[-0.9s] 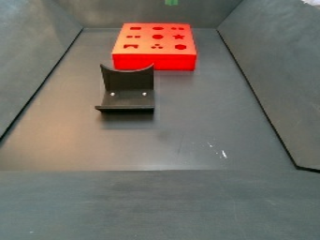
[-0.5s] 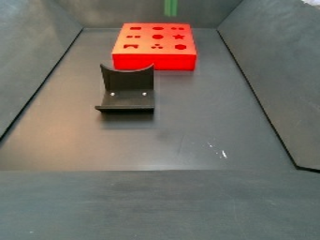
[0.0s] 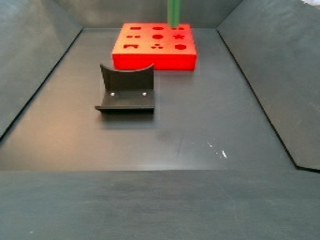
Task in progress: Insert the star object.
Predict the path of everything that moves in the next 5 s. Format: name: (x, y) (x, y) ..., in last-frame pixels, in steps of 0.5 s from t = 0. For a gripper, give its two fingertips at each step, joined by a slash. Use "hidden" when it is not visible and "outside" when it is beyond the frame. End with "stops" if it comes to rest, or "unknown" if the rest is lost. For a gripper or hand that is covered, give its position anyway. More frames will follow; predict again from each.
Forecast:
green star-shaped peg: (174, 13) (176, 16) (178, 18) (180, 19) (181, 19) (181, 19) (179, 20) (179, 20) (180, 20) stops
robot gripper: outside outside outside (173, 1)/(187, 2) (173, 3)/(188, 4) (173, 6)/(188, 6) (172, 8)/(186, 9) (172, 9)/(187, 9) (173, 9)/(187, 9) (173, 10)/(188, 9) (173, 13)/(188, 14)

